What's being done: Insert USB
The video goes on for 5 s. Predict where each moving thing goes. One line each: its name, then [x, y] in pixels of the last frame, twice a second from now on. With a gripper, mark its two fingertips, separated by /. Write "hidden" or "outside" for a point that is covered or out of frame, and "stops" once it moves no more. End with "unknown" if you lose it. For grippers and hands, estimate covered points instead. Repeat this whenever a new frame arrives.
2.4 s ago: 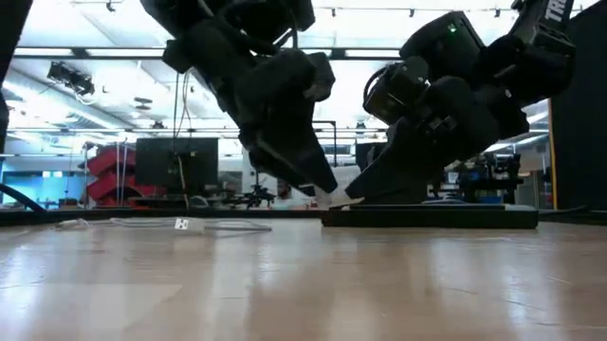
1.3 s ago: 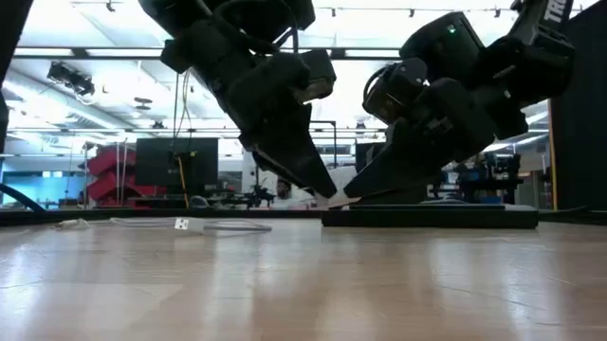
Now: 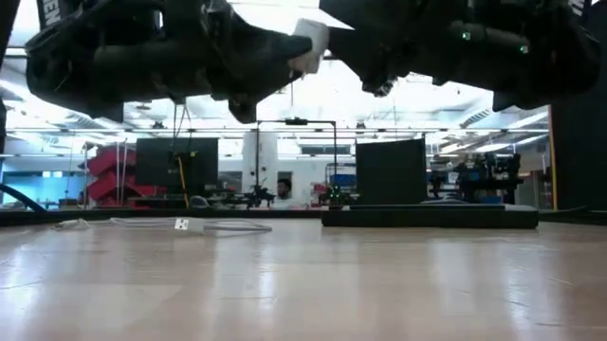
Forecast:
white USB wall charger: [309, 45] [323, 32] [331, 38] [330, 45] [327, 58] [329, 79] [332, 100] [333, 112] stops
left gripper: [310, 44]/[301, 72] [330, 24]/[315, 54] [340, 32]/[325, 56] [333, 35]/[323, 61] [317, 35]/[317, 66] [280, 83]/[277, 101] [243, 131]/[238, 136] [214, 182]/[212, 180] [201, 226]/[208, 225] [202, 231]/[209, 227] [201, 234]/[209, 228]
right gripper: [321, 6]/[322, 41] [319, 9]/[330, 48] [319, 10]/[333, 51] [317, 17]/[331, 55] [313, 29]/[325, 62] [313, 55]/[321, 81] [314, 80]/[317, 99] [314, 94]/[314, 110] stops

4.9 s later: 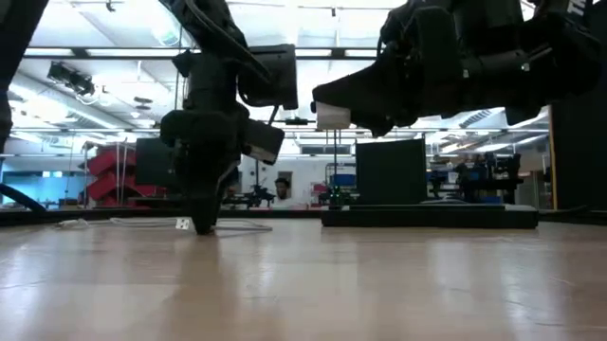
white USB wall charger: [333, 111] [333, 112] [333, 112] [333, 112] [333, 112] [331, 105] [313, 78] [318, 79] [322, 79] [330, 77] [333, 67]
white USB cable: [175, 224] [175, 224] [176, 224] [178, 224] [195, 219] [225, 195] [247, 180] stops
left gripper: [202, 234]/[210, 228] [199, 233]/[206, 228] [200, 232]/[205, 228] [204, 233]/[208, 229] [245, 208]/[245, 205] [310, 93]/[305, 94] [316, 2]/[312, 5] [320, 1]/[315, 3] stops
right gripper: [314, 93]/[314, 108] [314, 94]/[314, 109] [314, 94]/[314, 109] [314, 94]/[314, 109] [315, 94]/[314, 109] [312, 86]/[309, 102] [293, 59]/[291, 73] [297, 65]/[294, 71] [301, 71]/[297, 68] [308, 77]/[303, 63] [311, 70]/[308, 53]

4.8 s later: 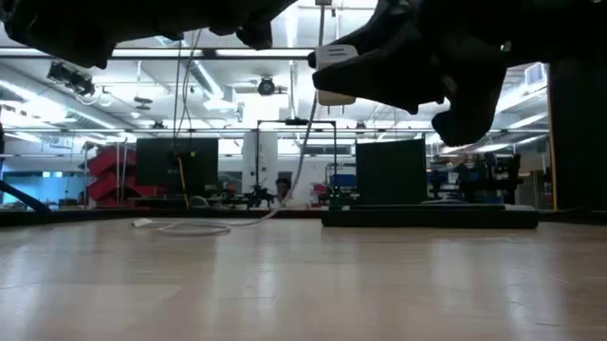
white USB wall charger: [336, 75] [330, 55] [323, 36] [323, 39] [323, 42] [323, 46] [322, 49] stops
right gripper: [314, 81]/[309, 60] [307, 53]/[306, 44] [300, 26]/[303, 27] [300, 29]/[304, 31] [300, 32]/[304, 35] [299, 36]/[304, 39] [299, 40]/[303, 43] [298, 44]/[303, 46] stops

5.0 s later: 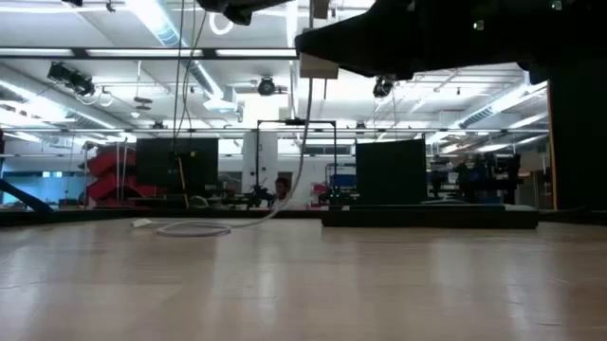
white USB wall charger: [320, 53] [319, 58] [319, 57] [319, 55] [318, 53] [318, 51] [317, 40] [320, 16] [321, 4] [323, 18] [326, 36]
white USB cable: [244, 177] [245, 178] [246, 178] [244, 178] [244, 178] [244, 178] [245, 177] [246, 175] [257, 176] [261, 177] [263, 177]
left gripper: [325, 0]/[318, 0] [334, 3]/[324, 6] [335, 1]/[325, 4] [329, 0]/[319, 4] [328, 0]/[318, 2] [330, 0]/[320, 1] [331, 0]/[321, 0] [333, 0]/[323, 0] [319, 0]/[312, 0] [313, 0]/[306, 0] [309, 1]/[303, 3]
right gripper: [295, 42]/[300, 47] [295, 46]/[298, 53] [295, 46]/[298, 52] [295, 43]/[298, 51] [294, 40]/[296, 49] [294, 37]/[295, 48] [295, 23]/[294, 37] [301, 4]/[295, 11] [305, 0]/[297, 1] [305, 9]/[297, 14] [304, 20]/[296, 29]

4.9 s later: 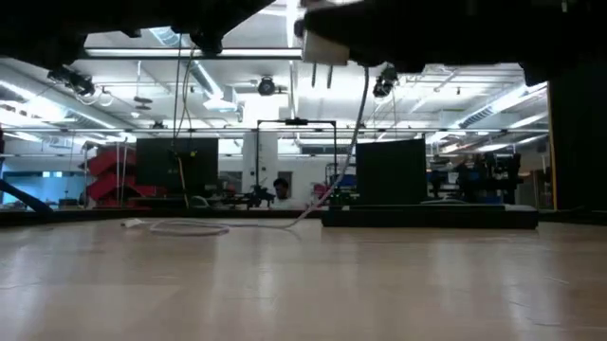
white USB wall charger: [326, 35] [326, 41] [325, 47] [324, 53] [323, 62] [321, 71] [320, 77] [320, 78] [321, 86] [323, 94] [340, 125]
left gripper: [310, 0]/[303, 0] [307, 6]/[302, 14] [304, 13]/[300, 28] [301, 19]/[298, 42] [313, 29]/[307, 43] [326, 39]/[315, 44] [330, 46]/[316, 46] [321, 47]/[305, 50] [316, 47]/[304, 49] [312, 46]/[302, 47] [303, 45]/[296, 46]
right gripper: [304, 19]/[296, 28] [303, 27]/[296, 34] [301, 34]/[295, 39] [300, 42]/[295, 45] [298, 52]/[296, 54] [295, 63]/[298, 63] [294, 70]/[299, 69] [294, 71]/[299, 70] [295, 79]/[300, 76] [297, 88]/[301, 82] [318, 125]/[316, 117]

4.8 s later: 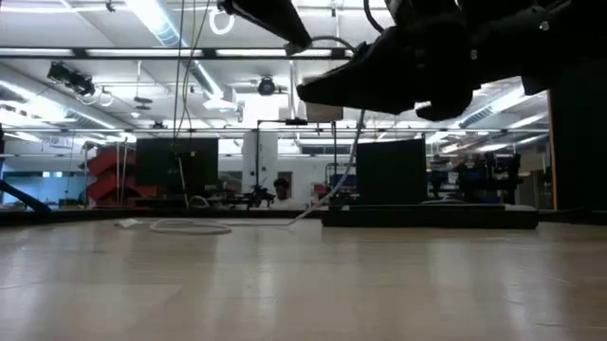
white USB wall charger: [323, 99] [365, 166] [411, 193] [387, 197] [363, 201] [400, 216] [397, 223] stops
white USB cable: [262, 183] [261, 181] [259, 180] [255, 180] [250, 179] [250, 179] [250, 179] [249, 180] [241, 181] [247, 184] [252, 183]
left gripper: [309, 45]/[302, 46] [293, 45]/[287, 46] [295, 44]/[289, 45] [296, 43]/[291, 44] [298, 42]/[292, 43] [299, 41]/[293, 42] [298, 43]/[292, 44] [288, 47]/[282, 48] [257, 51]/[251, 52] [266, 63]/[261, 65] [271, 61]/[266, 66]
right gripper: [298, 93]/[302, 85] [348, 174]/[338, 166] [401, 206]/[386, 192] [374, 210]/[359, 198] [346, 215]/[332, 204] [392, 232]/[373, 227] [389, 222]/[366, 209] [343, 161]/[336, 163] [325, 141]/[320, 138] [305, 115]/[300, 109] [290, 88]/[289, 77]

